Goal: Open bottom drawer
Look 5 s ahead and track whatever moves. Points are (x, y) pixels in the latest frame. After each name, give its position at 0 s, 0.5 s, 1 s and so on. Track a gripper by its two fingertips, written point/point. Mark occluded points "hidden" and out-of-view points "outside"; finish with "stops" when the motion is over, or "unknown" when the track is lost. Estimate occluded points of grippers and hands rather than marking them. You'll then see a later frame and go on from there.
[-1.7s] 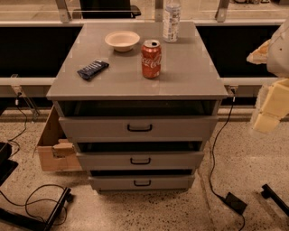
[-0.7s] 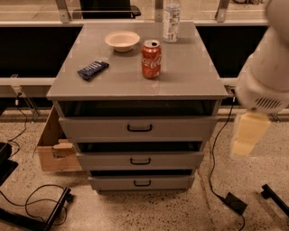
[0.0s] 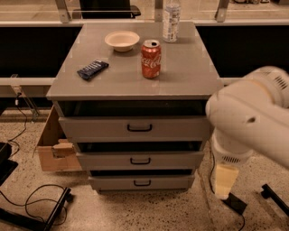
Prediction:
robot gripper with yellow fingers: (221, 197)/(217, 140) (210, 206)/(207, 153) (198, 216)/(198, 165) (186, 223)/(187, 176) (179, 225)/(180, 179) (175, 223)/(176, 179) (173, 220)/(175, 178) (173, 221)/(174, 180) (171, 222)/(173, 182) (169, 219)/(172, 182) (168, 215)/(171, 179)

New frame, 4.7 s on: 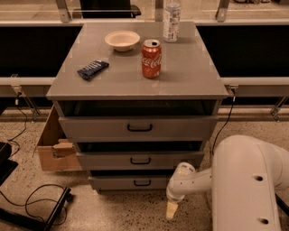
gray drawer with black handle: (142, 181) (142, 181) (142, 181) (142, 181) (142, 181) (142, 182) (142, 185) stops
robot gripper with yellow fingers: (169, 218)/(172, 181) (168, 214)/(171, 179) (166, 209)/(170, 176) (164, 205)/(169, 174) (162, 202)/(167, 174) (161, 198)/(167, 178) (163, 194)/(167, 184) (162, 197)/(166, 188) (162, 198)/(166, 189) (160, 208)/(166, 185) (159, 212)/(165, 185)

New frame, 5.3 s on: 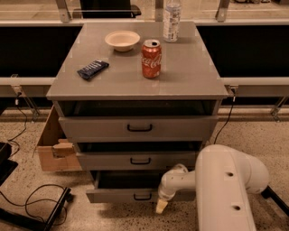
gray drawer with black handle: (142, 188) (142, 191) (142, 194) (142, 196) (143, 196) (142, 198) (142, 201) (142, 202) stops
robot gripper with yellow fingers: (158, 212)/(164, 185) (160, 214)/(165, 193) (162, 215)/(166, 200) (163, 216)/(166, 205) (163, 217)/(167, 206) (164, 220)/(167, 210) (165, 225)/(168, 215) (165, 229)/(169, 220) outside outside outside

